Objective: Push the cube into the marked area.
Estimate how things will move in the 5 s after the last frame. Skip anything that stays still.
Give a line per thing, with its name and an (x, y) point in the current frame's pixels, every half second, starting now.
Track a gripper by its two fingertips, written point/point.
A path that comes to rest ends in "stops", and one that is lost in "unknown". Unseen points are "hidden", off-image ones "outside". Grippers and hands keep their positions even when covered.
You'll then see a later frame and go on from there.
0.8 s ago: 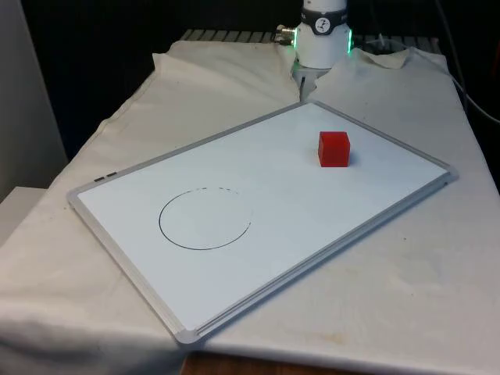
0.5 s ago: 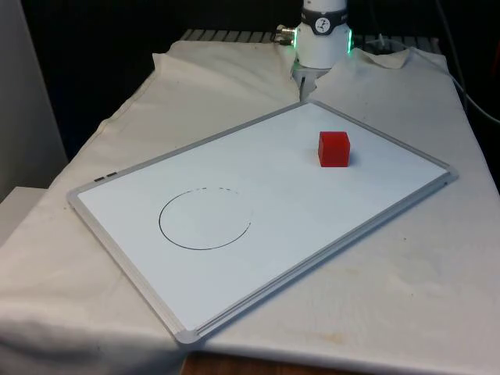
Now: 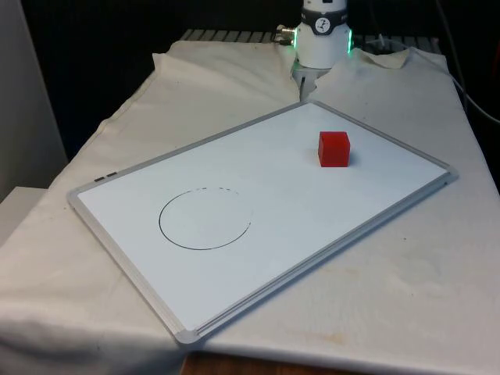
black robot gripper: outside outside (362, 55)/(367, 55) (363, 77)/(367, 77) (362, 92)/(366, 92) (359, 111)/(362, 111) (354, 132)/(359, 132) (348, 142)/(352, 142) (342, 145)/(346, 145) stops

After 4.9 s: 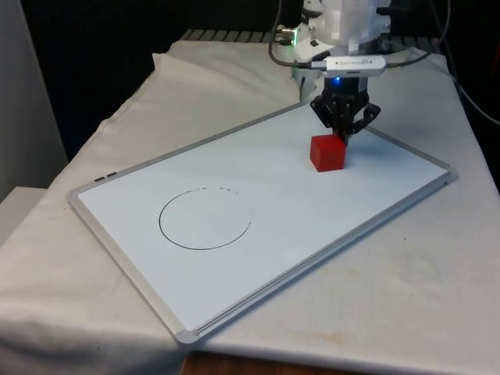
red cube: (328, 153) (321, 157) (315, 160) (309, 161) (302, 162) (287, 166) (271, 175) (251, 180) (231, 185) (217, 189) (208, 194)
black robot gripper: (341, 146)/(345, 147) (333, 147)/(337, 148) (327, 149)/(331, 150) (323, 153)/(327, 154) (320, 156)/(323, 158) (303, 156)/(307, 158) (289, 165)/(293, 166) (268, 166)/(272, 168) (247, 168)/(251, 170) (235, 166)/(239, 168) (230, 161)/(234, 163)

